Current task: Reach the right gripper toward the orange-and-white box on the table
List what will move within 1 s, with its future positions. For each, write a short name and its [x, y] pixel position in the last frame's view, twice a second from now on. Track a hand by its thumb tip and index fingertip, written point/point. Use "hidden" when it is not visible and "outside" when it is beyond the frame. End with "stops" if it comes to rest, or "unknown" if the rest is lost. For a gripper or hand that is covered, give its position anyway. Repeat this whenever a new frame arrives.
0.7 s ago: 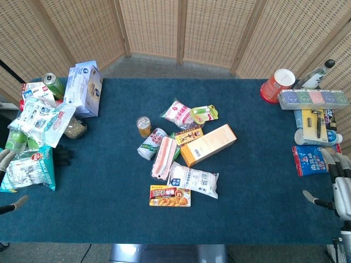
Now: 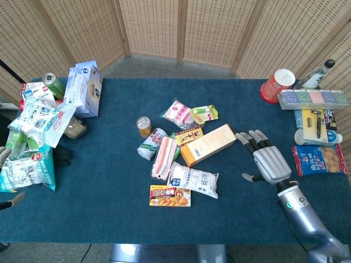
right robot hand: [243, 175]/[236, 134] [216, 167]/[201, 133] [207, 163]/[189, 134]

